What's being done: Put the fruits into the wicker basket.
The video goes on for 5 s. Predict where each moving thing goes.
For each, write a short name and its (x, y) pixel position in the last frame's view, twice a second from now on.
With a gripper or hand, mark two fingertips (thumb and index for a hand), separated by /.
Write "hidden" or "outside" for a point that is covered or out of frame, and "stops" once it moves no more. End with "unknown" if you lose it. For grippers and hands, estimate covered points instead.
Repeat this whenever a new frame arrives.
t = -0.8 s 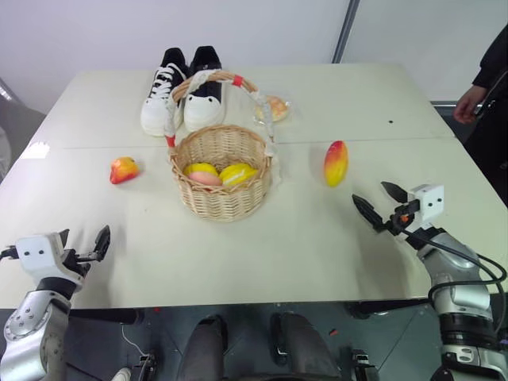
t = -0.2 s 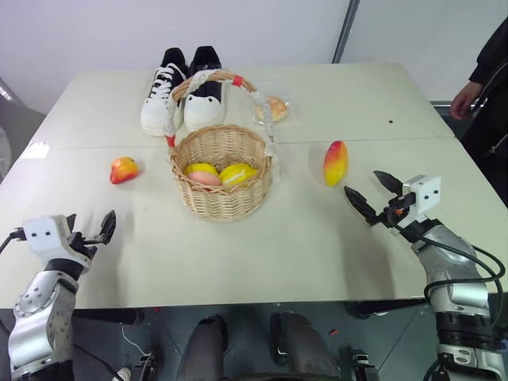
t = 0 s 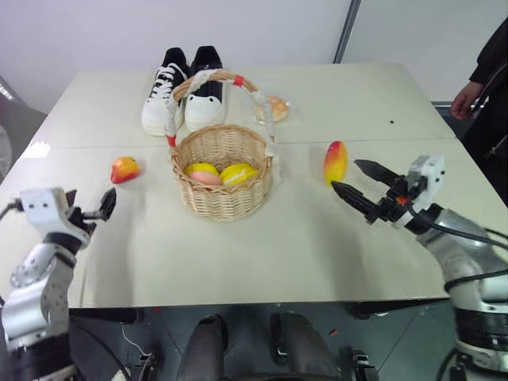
small red-yellow pear: (124, 170) (124, 170) (124, 170) (120, 166) (174, 149) (215, 150) (217, 157) (217, 158) (214, 158) (215, 156) (211, 154)
red-yellow mango: (336, 163) (336, 163) (336, 163) (336, 163) (336, 163) (336, 163) (340, 162) (348, 154) (282, 154) (240, 158) (219, 161)
left gripper: (76, 189)/(114, 187) (106, 153)/(141, 157) (110, 161)/(140, 168) (108, 162)/(135, 169) (162, 144)/(187, 157) (198, 143)/(221, 166) (198, 149)/(221, 178) (188, 152)/(212, 180) (158, 161)/(183, 185) (152, 161)/(179, 185) (160, 157)/(186, 183)
right gripper: (331, 181)/(354, 160) (254, 199)/(273, 161) (246, 212)/(263, 169) (255, 212)/(272, 168) (278, 190)/(297, 153) (304, 161)/(327, 143) (322, 158)/(345, 145) (334, 160)/(356, 146) (270, 171)/(291, 146) (221, 164)/(243, 132) (232, 148)/(259, 122)
human hand: (462, 114)/(456, 118) (461, 113)/(456, 117) (461, 113)/(456, 117) (462, 115)/(457, 119) (460, 116)/(455, 119) (459, 114)/(454, 118) (459, 113)/(454, 116) (459, 112)/(454, 116) (452, 112)/(447, 115) (455, 112)/(450, 115) (451, 110)/(445, 113)

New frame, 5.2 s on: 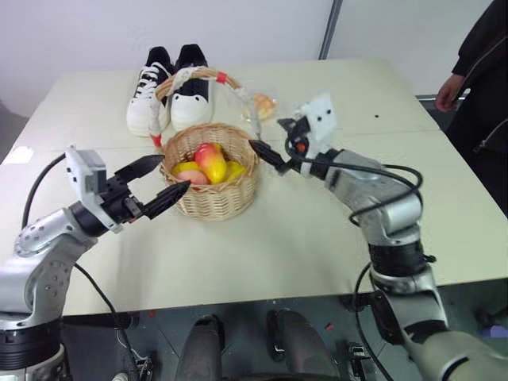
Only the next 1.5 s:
red-yellow mango: (211, 163) (222, 161) (291, 145) (360, 129)
wicker basket: (210, 161) (222, 160) (288, 146) (354, 131)
pink egg-shaped item: (192, 179) (206, 179) (267, 158) (328, 137)
yellow lemon: (187, 171) (198, 173) hidden hidden
yellow starfruit: (227, 173) (240, 175) (299, 161) (357, 148)
left gripper: (165, 156)/(190, 181) (165, 156)/(191, 181) (176, 156)/(201, 180) (187, 156)/(210, 179)
right gripper: (248, 141)/(277, 121) (264, 124)/(277, 121) (336, 127)/(355, 125) (408, 131)/(433, 129)

